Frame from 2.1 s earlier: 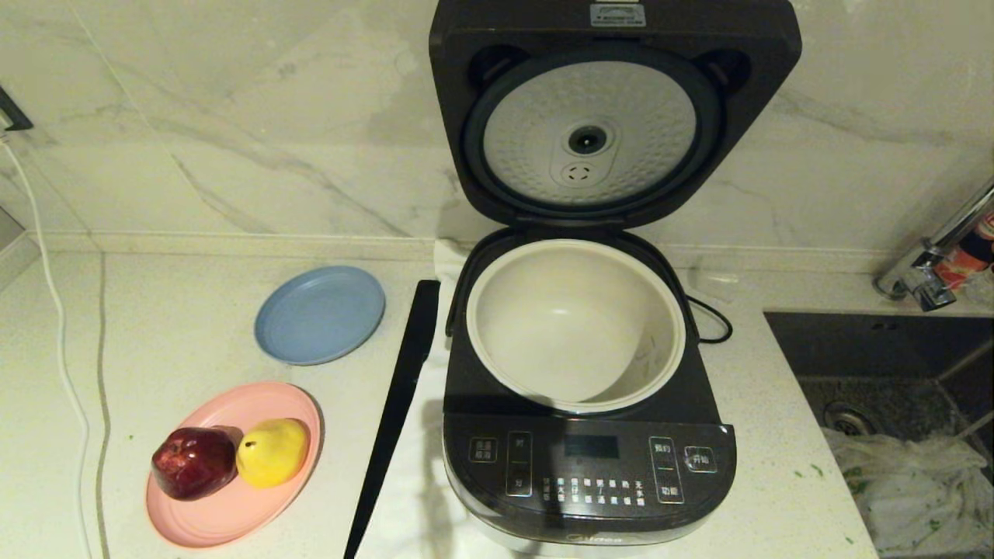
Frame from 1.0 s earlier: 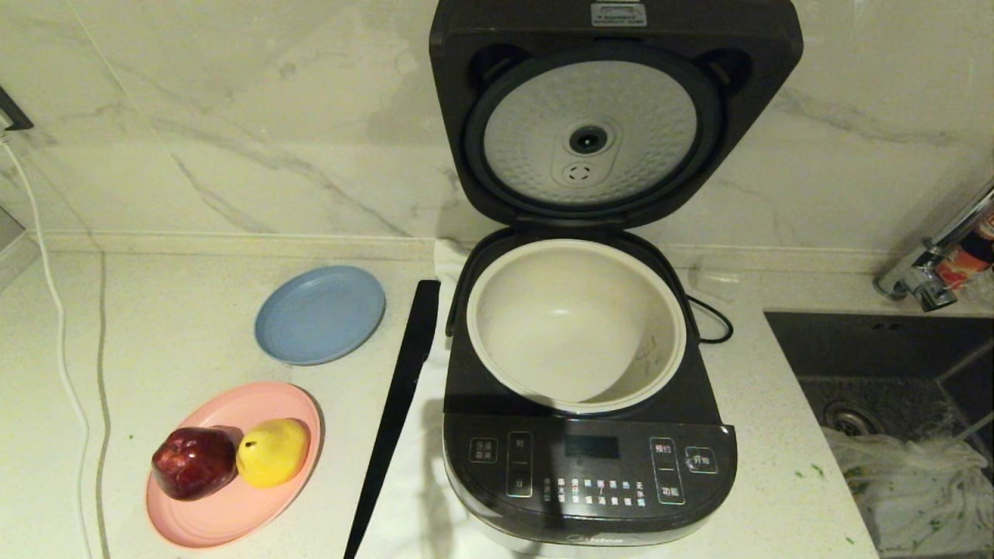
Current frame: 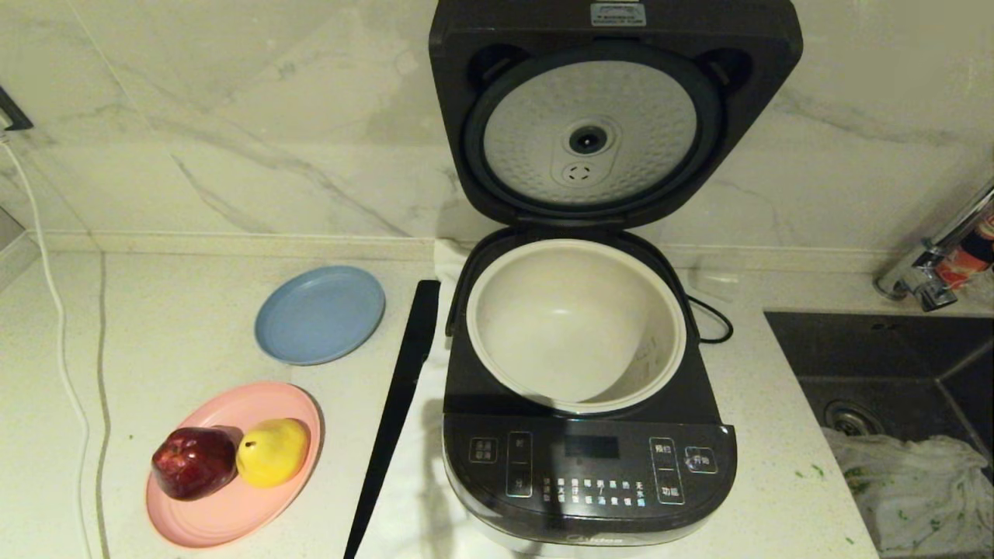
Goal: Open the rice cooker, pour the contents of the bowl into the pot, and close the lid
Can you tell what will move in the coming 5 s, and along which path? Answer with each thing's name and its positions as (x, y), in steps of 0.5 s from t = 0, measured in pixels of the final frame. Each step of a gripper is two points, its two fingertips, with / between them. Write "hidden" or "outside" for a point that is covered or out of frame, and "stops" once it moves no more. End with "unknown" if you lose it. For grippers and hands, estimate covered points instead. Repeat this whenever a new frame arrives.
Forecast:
pink bowl: hidden hidden (977, 403) (945, 403) (907, 380) (863, 339) (759, 296) (653, 280) (595, 278) (580, 265) (581, 266)
black robot gripper: outside outside outside (961, 433)/(969, 444) (942, 407)/(950, 418) (905, 358)/(913, 370) (802, 306)/(810, 317) (692, 285)/(700, 294) (626, 275)/(634, 284) (607, 263)/(615, 272) (605, 273)/(613, 282)

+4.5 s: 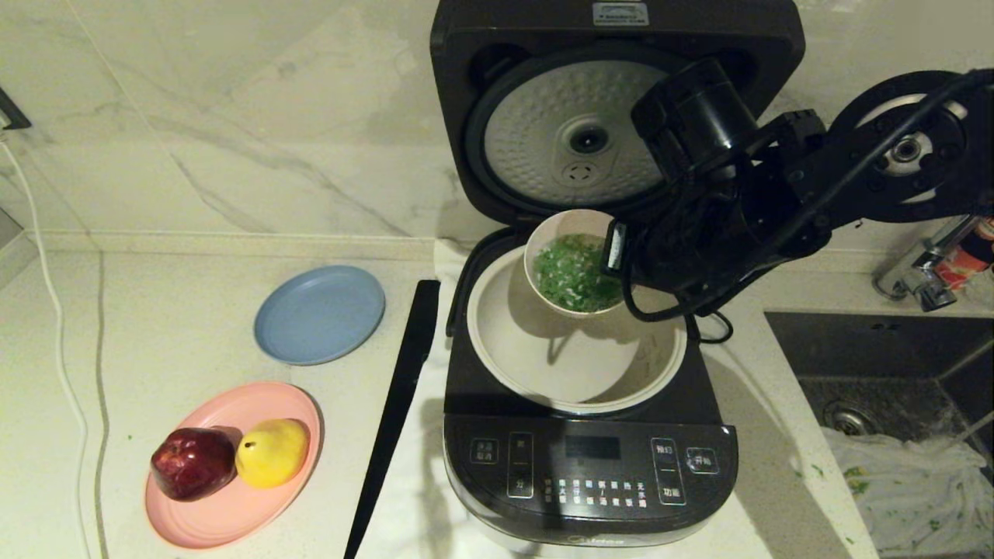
pink bowl: (579, 264) (581, 266) (582, 268) (587, 242) (593, 212) (593, 214) (592, 222) (592, 229) (660, 245) (733, 262) (812, 287)
black robot gripper: (606, 262)/(613, 272) (605, 274)/(613, 283) (604, 286)/(612, 294) (607, 267)/(615, 275) (610, 244)/(618, 252) (611, 247)/(619, 254) (611, 254)/(619, 261) (612, 260)/(620, 268) (681, 271)/(690, 280) (756, 282)/(765, 292) (837, 305)/(846, 316)

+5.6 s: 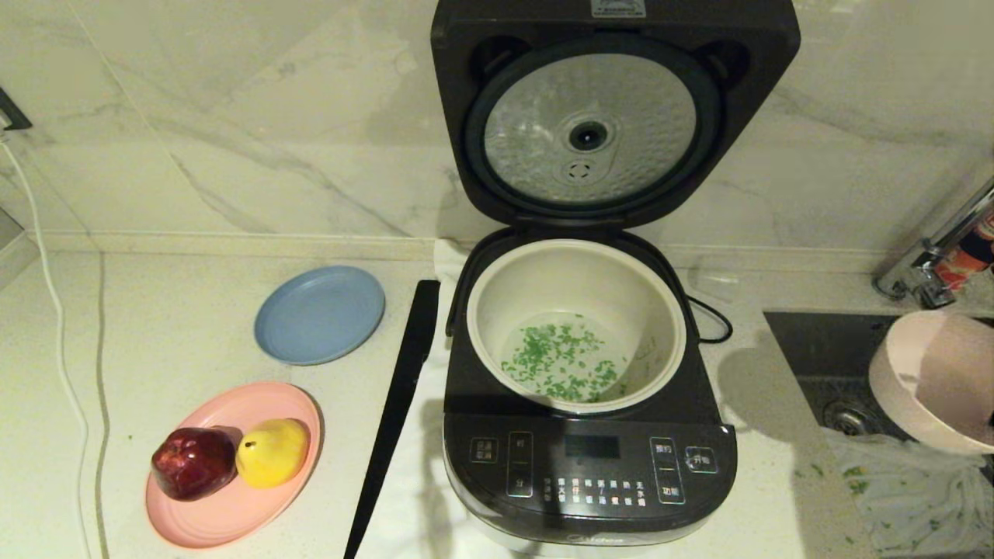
pink bowl: (944, 380) (982, 421) hidden hidden hidden hidden hidden hidden hidden hidden hidden

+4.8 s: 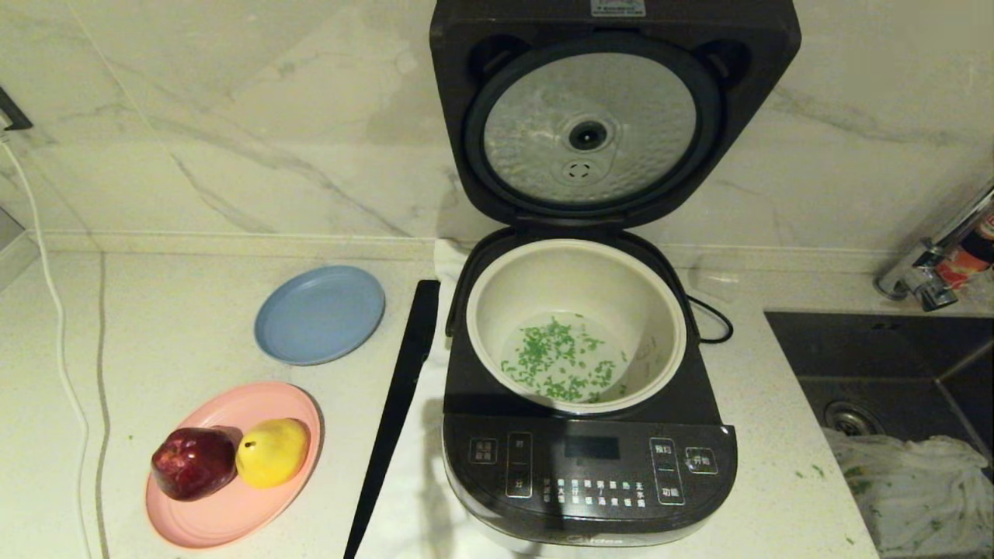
pink bowl: hidden hidden hidden (962, 368) (906, 348) (837, 308) (728, 294) (661, 292) (628, 297) (596, 301) (584, 287)
black robot gripper: outside outside outside outside (942, 369)/(950, 380) (873, 322)/(881, 333) (768, 298)/(776, 309) (702, 291)/(710, 301) (666, 295)/(674, 305) (630, 298)/(638, 308) (614, 286)/(621, 296)

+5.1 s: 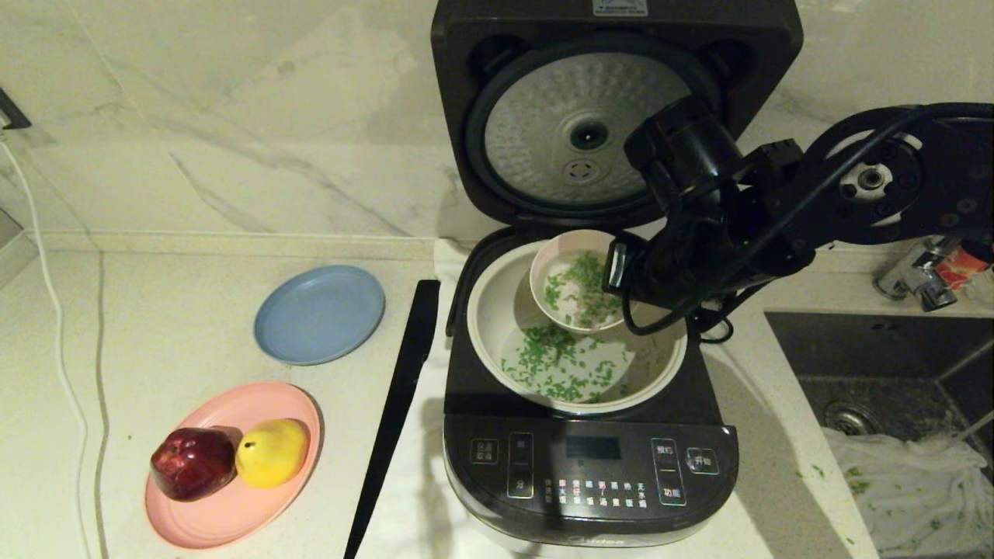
pink bowl: (584, 281) (590, 268) (603, 241) (609, 226) (597, 229) (591, 218) (597, 199) (638, 170) (729, 206) (840, 276) (950, 346)
black robot gripper: (612, 281)/(620, 290) (613, 286)/(620, 294) (624, 266)/(632, 273) (629, 259)/(637, 266) (615, 265)/(623, 273) (610, 253)/(617, 261) (616, 234)/(623, 241) (663, 200)/(672, 208) outside outside outside

